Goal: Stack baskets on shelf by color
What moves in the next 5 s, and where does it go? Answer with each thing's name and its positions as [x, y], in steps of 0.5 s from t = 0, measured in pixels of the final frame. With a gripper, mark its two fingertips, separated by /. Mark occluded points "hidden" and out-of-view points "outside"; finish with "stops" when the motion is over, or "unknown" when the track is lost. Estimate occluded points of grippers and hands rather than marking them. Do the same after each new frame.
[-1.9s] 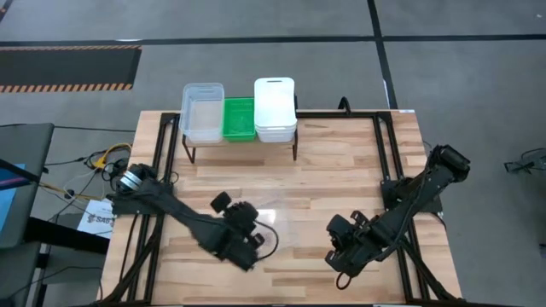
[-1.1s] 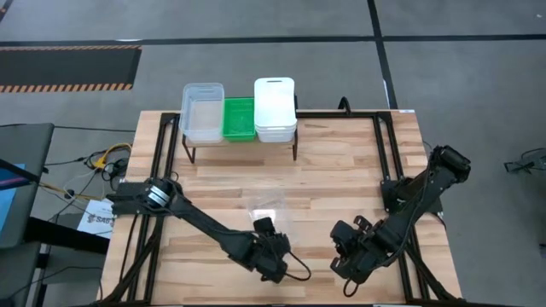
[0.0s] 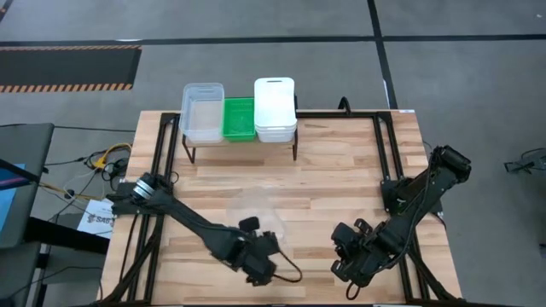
clear plastic basket: [256, 218] [238, 204] [215, 157] [183, 97] [169, 81] [171, 73] [180, 71] [188, 79] [199, 93] [204, 100] [200, 101]
robot's left gripper: [268, 251]/[268, 251] [254, 238]/[254, 239] [236, 193]/[237, 194] [207, 123]/[207, 123] [197, 111]/[197, 111] [196, 110]/[196, 110] [202, 107]/[202, 107] [202, 106]/[202, 106] [206, 121]/[206, 122] [208, 132]/[208, 132] [202, 131]/[202, 131]
robot's right gripper: [336, 252]/[338, 250] [331, 249]/[333, 247] [322, 239]/[323, 237] [306, 213]/[307, 210] [311, 210]/[311, 208] [316, 210]/[317, 207] [323, 213]/[323, 211] [332, 205]/[332, 202] [337, 197]/[337, 194] [342, 196]/[342, 193] [341, 196]/[342, 193]

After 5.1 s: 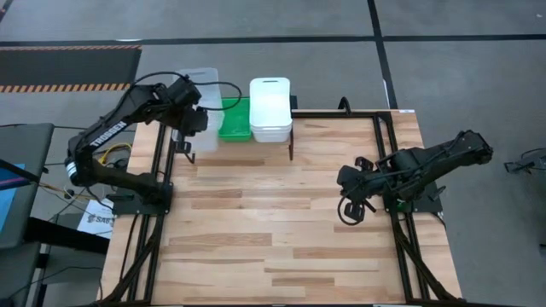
clear plastic basket: [199, 101] [196, 102] [193, 103] [192, 104] [192, 105] [192, 109] [193, 115] [193, 122] [195, 117] stops
robot's left gripper: [200, 130]/[200, 131] [194, 134]/[194, 134] [192, 134]/[192, 134] [190, 134]/[190, 135] [191, 135]/[191, 136] [191, 135]/[191, 135] [184, 142]/[184, 142] [187, 143]/[186, 146] [194, 128]/[190, 140] [193, 123]/[191, 136] [194, 115]/[195, 128]
robot's right gripper: [341, 196]/[342, 193] [340, 194]/[341, 191] [340, 194]/[341, 191] [340, 194]/[341, 191] [340, 194]/[341, 191] [341, 192]/[342, 190] [341, 192]/[342, 189] [340, 189]/[341, 186] [339, 186]/[340, 183] [332, 178]/[333, 175] [322, 167]/[323, 165]

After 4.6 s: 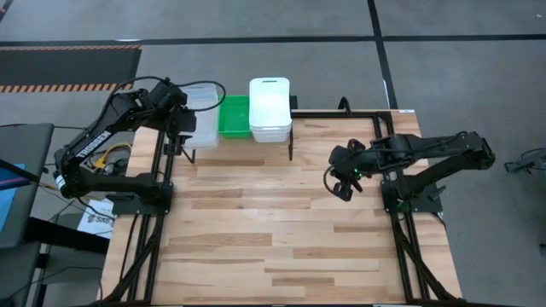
robot's left gripper: [193, 123]/[192, 136] [194, 111]/[196, 125] [193, 96]/[198, 107] [199, 110]/[202, 120] [216, 133]/[217, 143] [229, 157]/[232, 167] [223, 152]/[227, 162] [217, 150]/[220, 159] [211, 158]/[209, 169] [208, 171]/[205, 182] [213, 183]/[209, 195]
robot's right gripper: [330, 176]/[331, 173] [320, 164]/[320, 162] [312, 149]/[312, 147] [332, 118]/[332, 115] [358, 129]/[358, 127] [378, 134]/[378, 132] [388, 134]/[389, 132] [385, 138]/[385, 137] [371, 152]/[371, 150] [354, 171]/[353, 168] [345, 177]/[344, 175]

